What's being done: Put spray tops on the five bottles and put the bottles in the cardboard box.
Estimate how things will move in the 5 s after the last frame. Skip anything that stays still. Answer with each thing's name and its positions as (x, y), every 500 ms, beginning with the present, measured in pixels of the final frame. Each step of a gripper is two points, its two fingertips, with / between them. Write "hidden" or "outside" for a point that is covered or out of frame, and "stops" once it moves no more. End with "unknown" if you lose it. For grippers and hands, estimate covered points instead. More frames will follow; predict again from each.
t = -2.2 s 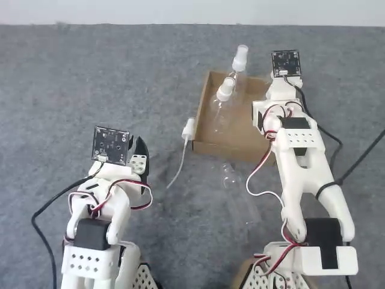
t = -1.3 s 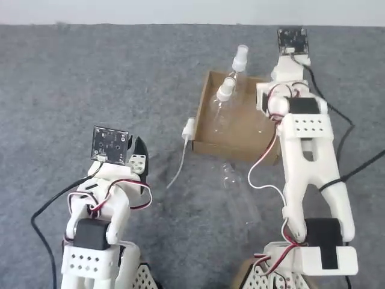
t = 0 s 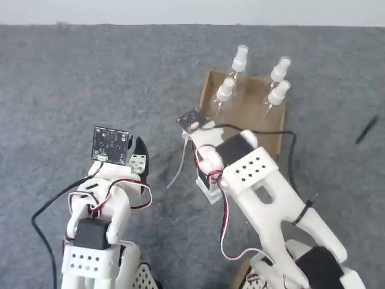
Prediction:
clear plastic bottle: (239, 196) hidden hidden hidden hidden hidden (324, 161) (326, 161) hidden (330, 163) (330, 163)
left gripper: (132, 134)/(139, 136) (132, 134)/(139, 136) (132, 134)/(139, 136) (132, 134)/(139, 136) (133, 135)/(139, 136) (133, 136)/(140, 137) (134, 136)/(140, 138) (134, 136)/(140, 137) (134, 136)/(140, 137) (134, 135)/(140, 136) (134, 127)/(141, 128)
right gripper: (209, 169)/(227, 156) (215, 187)/(235, 173) (215, 197)/(232, 182) (214, 202)/(229, 185) (230, 197)/(246, 183) (269, 184)/(288, 174) (307, 171)/(330, 165) (315, 169)/(338, 164) (314, 172)/(338, 166) (316, 179)/(340, 172) (314, 186)/(338, 177)

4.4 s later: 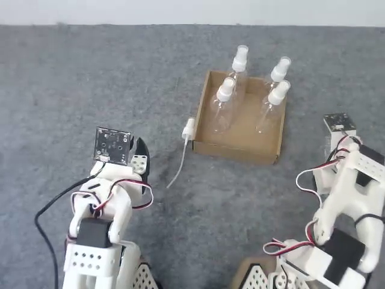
white spray top with tube: (183, 144) (183, 144) (183, 144) (183, 144) (183, 144) (183, 144) (184, 144) (181, 144) (167, 141) (159, 149) (152, 156)
left gripper: (134, 136)/(140, 137) (134, 129)/(140, 130) (138, 122)/(149, 123) (154, 119)/(179, 124) (161, 122)/(189, 126) (167, 119)/(193, 124) (170, 120)/(195, 126) (173, 121)/(195, 126) (171, 119)/(184, 123) (165, 127)/(177, 131) (159, 135)/(169, 138)
right gripper: (316, 178)/(340, 171) (314, 185)/(338, 176) (312, 191)/(336, 181) stops

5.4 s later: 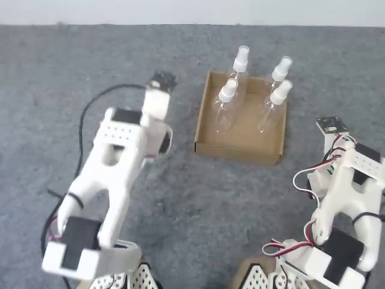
clear plastic bottle: hidden hidden hidden hidden hidden hidden hidden hidden hidden (257, 185) (235, 179)
white spray top with tube: (146, 161) (149, 184) (152, 197) (143, 194) (139, 193) (136, 193) (137, 194) (137, 194) (137, 194) (137, 194) (121, 163)
left gripper: (154, 141)/(163, 144) (155, 162)/(164, 165) (156, 169)/(165, 173) (152, 169)/(161, 172) (148, 163)/(157, 167) (146, 161)/(155, 165) (146, 163)/(155, 166) (146, 163)/(155, 166) (146, 163)/(155, 166) (146, 163)/(155, 166) (122, 129)/(135, 131)
right gripper: (310, 191)/(334, 181) (310, 191)/(334, 181) (310, 191)/(334, 181) (310, 191)/(334, 181) (313, 172)/(339, 163) (315, 159)/(340, 151) (314, 157)/(337, 148) (320, 154)/(342, 146) (324, 147)/(350, 139) (274, 173)/(301, 159) (221, 183)/(244, 164)

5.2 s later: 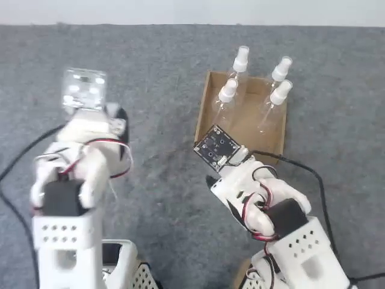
clear plastic bottle: (220, 175) (182, 172) (162, 177) (159, 181) (159, 181) (158, 180) (156, 178) (156, 171) (161, 166) stops
white spray top with tube: (111, 142) (102, 112) (111, 98) (120, 99) (120, 104) (137, 125) (146, 146) (146, 145) (152, 142) (156, 144) (158, 146)
left gripper: (106, 107)/(121, 108) (86, 80)/(102, 77) (92, 65)/(109, 61) (101, 64)/(118, 62) (101, 68)/(119, 66) (124, 94)/(139, 93) (135, 118)/(151, 119) (135, 119)/(150, 119) (141, 116)/(159, 118) (128, 98)/(150, 102) (127, 110)/(148, 113)
right gripper: (206, 176)/(229, 158) (172, 172)/(191, 148) (154, 180)/(172, 150) (151, 185)/(168, 154) (151, 185)/(168, 154) (150, 184)/(169, 157) (152, 184)/(170, 158) (146, 175)/(162, 146) (151, 169)/(168, 143) (149, 166)/(171, 145) (151, 166)/(173, 145)

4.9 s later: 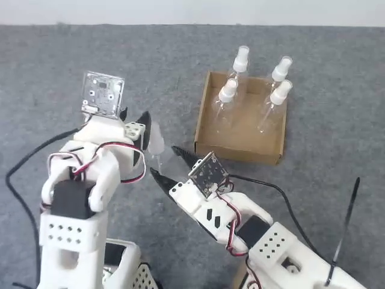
clear plastic bottle: (162, 167) (167, 161) (180, 150) (193, 138) (201, 126) (204, 118) (197, 116) (182, 129) (188, 146) (205, 147) (221, 136)
white spray top with tube: (156, 147) (162, 141) (177, 129) (191, 115) (199, 101) (203, 92) (194, 89) (177, 102) (183, 120) (204, 123) (222, 113)
left gripper: (127, 107)/(147, 111) (128, 120)/(148, 124) (134, 127)/(153, 131) (140, 134)/(159, 138) (148, 136)/(166, 140) (144, 135)/(163, 138) (151, 139)/(178, 153) (165, 145)/(204, 177) (166, 145)/(204, 180) (161, 144)/(195, 174) (150, 139)/(172, 158)
right gripper: (150, 167)/(171, 146) (154, 162)/(177, 141) (167, 150)/(192, 132) (180, 138)/(206, 122) (186, 124)/(215, 109) (189, 116)/(219, 101) (181, 114)/(211, 99) (167, 129)/(197, 110) (172, 146)/(202, 123) (189, 144)/(218, 124) (206, 130)/(235, 116)

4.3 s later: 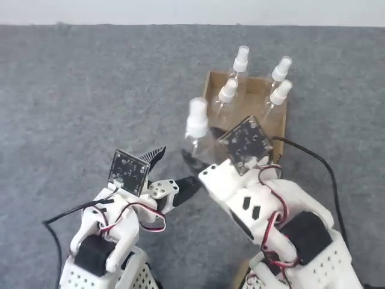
clear plastic bottle: (199, 152) (215, 140) (231, 129) (247, 118) (243, 121) (239, 123) (244, 124) stops
white spray top with tube: (196, 128) (215, 117) (233, 107) (252, 96) (248, 100) (244, 104) (249, 106) (253, 107) (253, 107) (252, 108) (250, 110)
left gripper: (166, 146)/(204, 180) (155, 141)/(181, 164) (143, 136)/(159, 148) (132, 131)/(136, 132) stops
right gripper: (182, 150)/(211, 127) (199, 136)/(228, 119) (216, 121)/(245, 111) (233, 107)/(263, 104) (231, 112)/(259, 107) (228, 116)/(254, 111) (231, 117)/(258, 112) (233, 117)/(260, 113) (233, 119)/(260, 114) (233, 113)/(262, 108) (234, 107)/(263, 102)

